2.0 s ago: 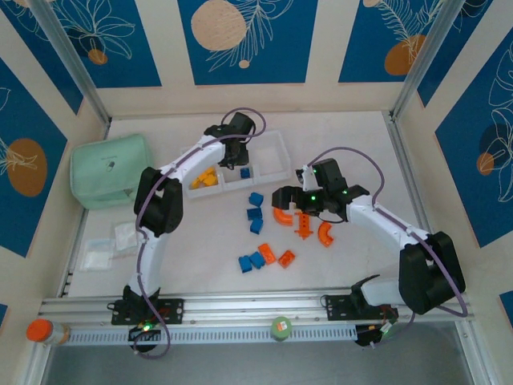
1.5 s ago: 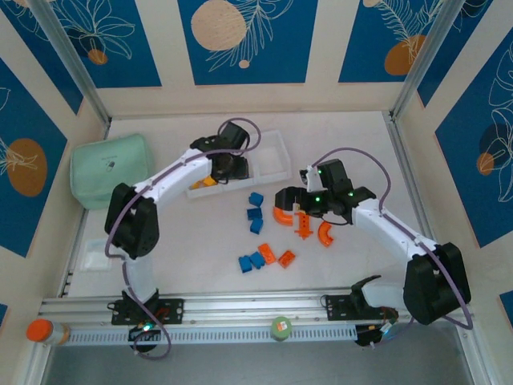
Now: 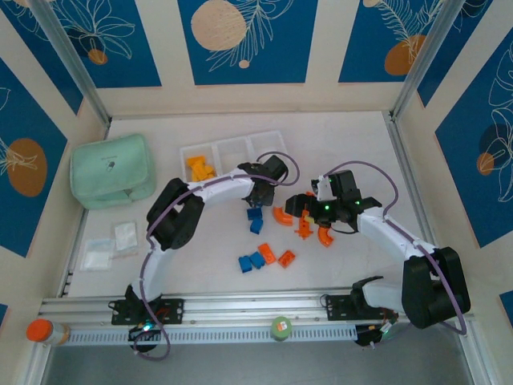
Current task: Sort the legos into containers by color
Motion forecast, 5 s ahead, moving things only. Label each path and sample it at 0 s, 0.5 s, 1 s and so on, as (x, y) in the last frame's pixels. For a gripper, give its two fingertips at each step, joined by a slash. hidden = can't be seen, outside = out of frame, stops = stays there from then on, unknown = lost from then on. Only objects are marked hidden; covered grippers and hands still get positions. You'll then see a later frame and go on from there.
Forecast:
blue lego brick: (256, 199) hidden hidden (239, 162) hidden (240, 160) (240, 160) (240, 160) (240, 160) hidden (240, 160)
robot's left gripper: (251, 195)/(264, 198) (252, 191)/(262, 193) (231, 159)/(241, 158) (229, 156)/(241, 154) (227, 158)/(243, 156) (234, 191)/(254, 190) (239, 209)/(261, 205) (244, 216)/(261, 214) (246, 212)/(259, 211) (241, 178)/(254, 179) (233, 158)/(244, 162)
robot's right gripper: (286, 210)/(306, 217) (286, 210)/(306, 216) (279, 201)/(300, 206) (277, 196)/(298, 201) (276, 197)/(298, 201) (274, 213)/(296, 216) (278, 225)/(299, 229) (280, 221)/(301, 226) (280, 221)/(301, 226) (277, 209)/(297, 213) (274, 197)/(294, 202)

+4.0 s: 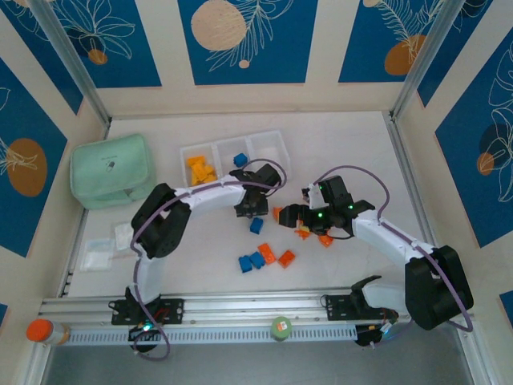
blue lego brick: (252, 213) hidden hidden (226, 170) hidden (226, 170) stops
blue lego brick: (256, 226) (256, 226) (256, 226) (256, 226) (256, 226) (256, 226) (256, 226) (256, 226) (254, 218) (244, 183) (238, 163)
robot's left gripper: (246, 212)/(259, 211) (241, 177)/(254, 178) (233, 158)/(244, 162) (228, 153)/(243, 159) (225, 160)/(243, 163) (239, 209)/(259, 211) (245, 221)/(264, 223) (251, 222)/(263, 224) (251, 221)/(259, 222) (239, 178)/(248, 177) (232, 158)/(239, 157)
robot's right gripper: (280, 221)/(301, 226) (277, 208)/(297, 213) (274, 197)/(294, 202) (273, 196)/(293, 202) (274, 196)/(294, 202) (278, 212)/(298, 218) (282, 223)/(302, 229) (282, 220)/(302, 227) (281, 216)/(302, 221) (278, 200)/(298, 205) (276, 192)/(297, 197)

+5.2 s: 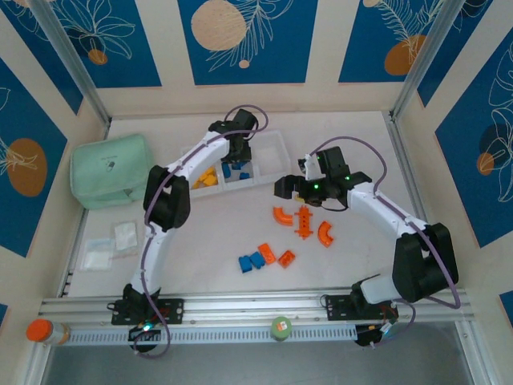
robot's left gripper: (230, 159)/(241, 158) (227, 157)/(240, 156) (231, 192)/(246, 193) (228, 240)/(246, 242) (230, 260)/(249, 259) (236, 266)/(253, 265) (223, 270)/(239, 269) (228, 263)/(240, 263) (229, 256)/(238, 256) (231, 185)/(240, 184) (231, 161)/(239, 160)
robot's right gripper: (276, 192)/(296, 198) (275, 192)/(295, 197) (275, 208)/(296, 212) (272, 241)/(293, 242) (272, 252)/(293, 253) (272, 252)/(293, 253) (271, 252)/(293, 253) (271, 252)/(293, 253) (270, 240)/(291, 241) (275, 210)/(296, 213) (279, 202)/(300, 208)

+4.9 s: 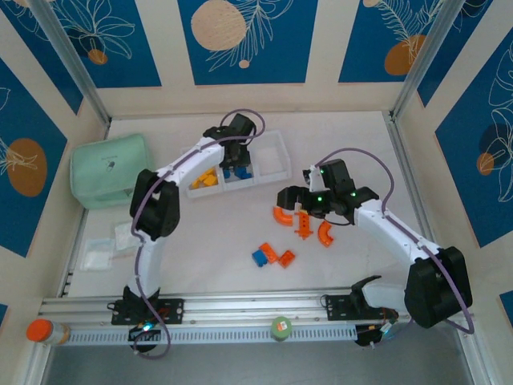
blue lego brick: (260, 258) (260, 258) (260, 258) (260, 258) (260, 258) (253, 261) (248, 257) hidden hidden (234, 163) (234, 163)
robot's left gripper: (232, 164)/(240, 162) (226, 155)/(238, 153) (227, 172)/(243, 170) (237, 236)/(257, 236) (247, 256)/(269, 250) (247, 261)/(260, 257) (245, 258)/(254, 255) (234, 187)/(243, 185) (232, 158)/(240, 157) (223, 154)/(236, 153) (214, 165)/(233, 163)
robot's right gripper: (279, 202)/(300, 208) (278, 202)/(299, 208) (278, 206)/(299, 211) (279, 238)/(301, 242) (286, 237)/(306, 242) (287, 234)/(306, 240) (286, 234)/(305, 241) (280, 210)/(300, 216) (280, 198)/(301, 205) stops

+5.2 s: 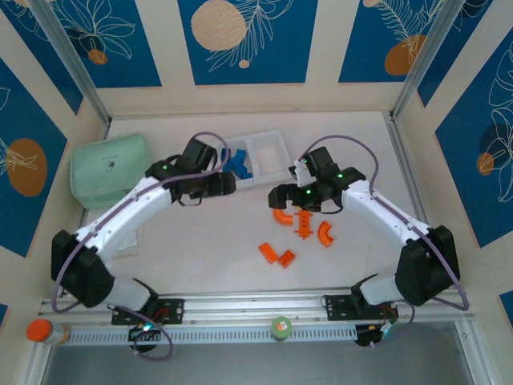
curved orange lego piece: (282, 217) (282, 217) (282, 217) (281, 216) (278, 198) (273, 171) (271, 167) (269, 162) stops
robot's left gripper: (208, 189)/(230, 185) (202, 218)/(228, 213) (204, 218)/(229, 210) (205, 217)/(230, 208) (207, 213)/(232, 205) (214, 194)/(239, 186) (214, 190)/(240, 183) (215, 189)/(240, 182) (223, 206)/(248, 202) (236, 215)/(262, 213) (243, 220)/(269, 218)
robot's right gripper: (272, 205)/(296, 206) (266, 213)/(287, 207) (279, 209)/(290, 206) (279, 212)/(283, 211) (278, 204)/(278, 204) (273, 153)/(274, 153) (269, 150)/(273, 150) (269, 153)/(277, 153) (292, 183)/(302, 184) (319, 219)/(331, 223) (325, 228)/(333, 233)

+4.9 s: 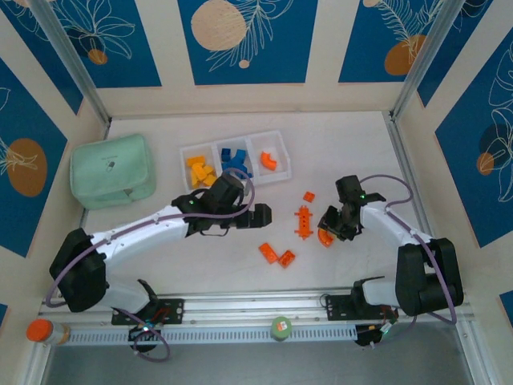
curved orange lego piece: (325, 234) (325, 234) (324, 233) (325, 229) (298, 184) (283, 175) (268, 165) stops
robot's left gripper: (243, 220)/(268, 218) (245, 218)/(271, 216) (245, 218)/(271, 216) (245, 217)/(271, 215) (226, 205)/(252, 201) (213, 199)/(239, 193) (209, 195)/(235, 189) (210, 194)/(235, 188) (219, 207)/(244, 202) (235, 217)/(261, 213) (234, 216)/(260, 212)
robot's right gripper: (324, 229)/(333, 234) (320, 225)/(332, 231) (319, 223)/(331, 228) (320, 219)/(328, 222) (294, 176)/(302, 177) (266, 144)/(274, 145) (262, 148)/(273, 150) (265, 138)/(280, 141) (283, 185)/(302, 188) (296, 223)/(316, 226) (299, 223)/(314, 224)

